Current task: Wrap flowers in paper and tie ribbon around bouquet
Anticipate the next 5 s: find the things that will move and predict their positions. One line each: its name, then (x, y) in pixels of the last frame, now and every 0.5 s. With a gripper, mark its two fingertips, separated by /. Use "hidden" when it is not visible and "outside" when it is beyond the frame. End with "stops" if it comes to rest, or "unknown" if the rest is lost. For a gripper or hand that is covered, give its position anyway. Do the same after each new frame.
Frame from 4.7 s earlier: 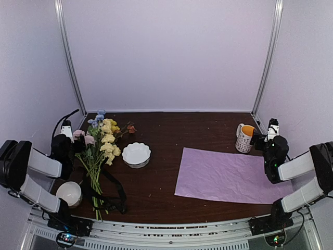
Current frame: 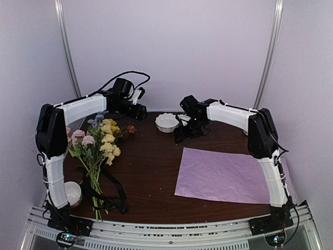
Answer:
purple and pink wrapping paper: (233, 177) (230, 182) (226, 189) (225, 191) (225, 191) (218, 192) (197, 200) (180, 207) (180, 207) (178, 208) (174, 207)
robot's left gripper: (137, 114)/(148, 117) (137, 123)/(148, 127) (138, 126)/(148, 133) (162, 149)/(168, 164) (161, 165)/(162, 181) (161, 163)/(162, 179) (160, 163)/(162, 178) (160, 162)/(161, 177) (160, 161)/(162, 176) (159, 158)/(164, 172) (144, 167)/(152, 181)
robot's right gripper: (177, 142)/(192, 137) (175, 162)/(188, 155) (170, 177)/(183, 169) (245, 147)/(263, 150) (256, 147)/(273, 150) (246, 153)/(262, 157) (220, 154)/(225, 155) (213, 148)/(218, 150) (230, 178)/(246, 180) (234, 185)/(252, 189) (232, 190)/(247, 195)

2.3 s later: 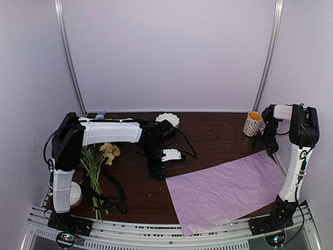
purple and pink wrapping paper: (225, 191) (207, 196) (185, 205) (180, 207) (179, 207) (177, 208) (170, 207) (169, 206) (171, 198) (175, 184) (180, 173)
robot's left gripper: (161, 164)/(163, 180) (161, 163)/(162, 178) (160, 162)/(162, 177) (160, 162)/(161, 176) (162, 156)/(165, 171) (150, 164)/(157, 178) (148, 175)/(156, 189) (153, 177)/(160, 190) (158, 160)/(166, 177) (188, 147)/(202, 171) (185, 148)/(201, 169)
robot's right gripper: (253, 151)/(269, 155) (229, 157)/(242, 158) (211, 147)/(212, 147) (225, 163)/(238, 164) (231, 187)/(247, 190) (234, 190)/(250, 195) (219, 182)/(231, 188) (216, 180)/(221, 183) (213, 159)/(213, 159) (208, 128)/(208, 128) (212, 119)/(212, 119)

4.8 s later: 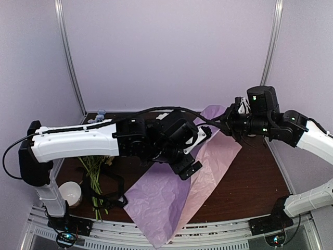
purple and pink wrapping paper: (181, 177) (180, 164) (180, 151) (172, 161) (167, 166) (167, 166) (171, 164) (182, 174) (194, 185) (201, 190) (196, 186)
robot's left gripper: (182, 146)/(198, 167) (190, 155)/(199, 167) (165, 122)/(165, 122) (149, 146)/(149, 146) (149, 147)/(149, 147) (149, 147)/(149, 147) (150, 143)/(150, 143) (164, 128)/(165, 129) (153, 131)/(160, 140) (142, 171)/(145, 182) (139, 185)/(140, 195)
robot's right gripper: (211, 122)/(211, 122) (212, 113)/(212, 113) (223, 100)/(239, 113) (228, 148)/(246, 154) (219, 150)/(236, 157) (220, 155)/(230, 161) (231, 154)/(231, 154) (257, 163)/(257, 163) (267, 170)/(267, 170) (266, 169)/(266, 169) (263, 168)/(264, 169)

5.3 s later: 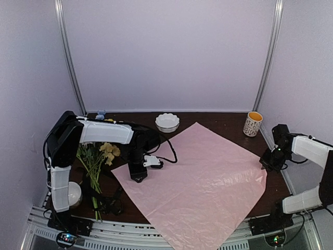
purple and pink wrapping paper: (194, 183) (194, 178) (196, 175) stops
pale yellow flower stem: (105, 153) (105, 153) (105, 153) (105, 153) (106, 153) (101, 143) (94, 107) (83, 87) (99, 99) (115, 117) (120, 120)
pink flower stem: (88, 154) (88, 154) (88, 154) (88, 154) (88, 154) (88, 152) (87, 139) (82, 139) (92, 146) (108, 150) (111, 151)
black ribbon: (103, 194) (103, 194) (103, 194) (103, 194) (103, 194) (102, 193) (106, 179) (102, 150) (106, 154) (112, 165) (114, 166)
robot's left gripper: (137, 173)/(139, 182) (138, 161)/(142, 170) (140, 145)/(148, 157) (94, 139)/(102, 141) (91, 161)/(100, 163) (93, 159)/(94, 159) (87, 129)/(88, 129) (76, 114)/(77, 114) (86, 128)/(86, 128) (103, 143)/(103, 143) (105, 144)/(106, 145)
robot's right gripper: (263, 168)/(263, 168) (263, 165)/(263, 165) (262, 153)/(270, 159) (254, 145)/(264, 150) (245, 148)/(255, 152) (243, 147)/(254, 151) (242, 138)/(252, 142) (242, 135)/(252, 139) (220, 124)/(232, 126) (149, 102)/(160, 104) (145, 112)/(155, 109)

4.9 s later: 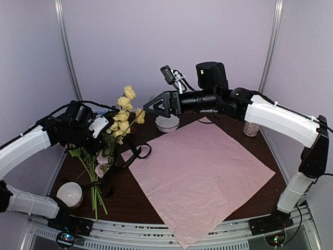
pale yellow flower stem: (120, 120) (120, 120) (118, 109) (104, 80) (110, 118) (113, 138) (113, 140) (111, 136) (105, 108) (100, 71) (102, 54)
pink flower stem: (111, 151) (111, 151) (110, 151) (100, 130) (99, 146) (103, 154) (104, 155) (104, 155) (102, 154) (102, 154) (106, 162)
black ribbon: (114, 166) (114, 166) (117, 166) (116, 157) (119, 166) (120, 173) (120, 173) (120, 173) (117, 173) (114, 171) (119, 169)
robot's left gripper: (105, 145)/(105, 145) (107, 144)/(108, 144) (108, 136)/(108, 136) (97, 104)/(97, 104) (103, 136)/(104, 137) (91, 132)/(106, 133) (91, 154)/(98, 156) (97, 165)/(98, 165) (90, 143)/(91, 143) (91, 110)/(92, 110) (101, 110)/(101, 110)
robot's right gripper: (144, 109)/(153, 107) (145, 107)/(156, 103) (148, 111)/(149, 111) (153, 119)/(153, 119) (152, 136)/(153, 136) (157, 148)/(158, 148) (158, 147)/(158, 147) (158, 146)/(158, 146) (157, 146)/(158, 146) (156, 164)/(174, 158) (151, 112)/(170, 100)

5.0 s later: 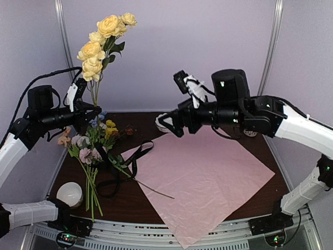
pale yellow flower stem: (102, 54) (105, 58) (106, 61) (108, 59) (116, 62) (140, 56) (189, 110) (204, 130) (202, 139) (201, 142) (201, 142)
pink flower stem: (106, 162) (106, 162) (106, 162) (106, 162) (106, 162) (106, 162) (106, 162) (106, 162) (106, 163) (104, 151) (101, 140)
robot's left gripper: (100, 109)/(101, 109) (107, 116)/(108, 117) (108, 122)/(108, 122) (108, 120)/(109, 120) (110, 118)/(110, 118) (107, 116)/(114, 127) (86, 134)/(100, 132) (81, 153)/(98, 148) (82, 155)/(99, 151) (88, 152)/(88, 152) (67, 98)/(68, 98)
robot's right gripper: (159, 121)/(178, 108) (94, 81)/(106, 82) (97, 85)/(101, 88) (106, 89)/(113, 93) (98, 107)/(102, 109) (112, 104)/(113, 104) (198, 126)/(199, 126) (202, 153)/(203, 153) (195, 152)/(204, 156) (199, 148)/(209, 151) (192, 136)/(202, 139)

